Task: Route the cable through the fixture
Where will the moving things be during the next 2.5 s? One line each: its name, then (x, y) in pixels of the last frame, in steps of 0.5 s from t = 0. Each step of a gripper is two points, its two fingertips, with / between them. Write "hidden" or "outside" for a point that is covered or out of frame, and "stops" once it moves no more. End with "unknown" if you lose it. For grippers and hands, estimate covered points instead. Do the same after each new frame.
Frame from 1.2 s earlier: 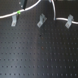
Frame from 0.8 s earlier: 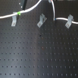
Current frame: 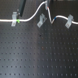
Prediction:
white cable: (40, 15) (39, 15) (39, 16) (39, 17) (38, 18) (38, 18)
robot gripper: (44, 4)/(47, 9) (42, 5)/(44, 10) (39, 6)/(42, 11) (37, 7)/(39, 12) (36, 7)/(39, 12) (36, 8)/(39, 13)

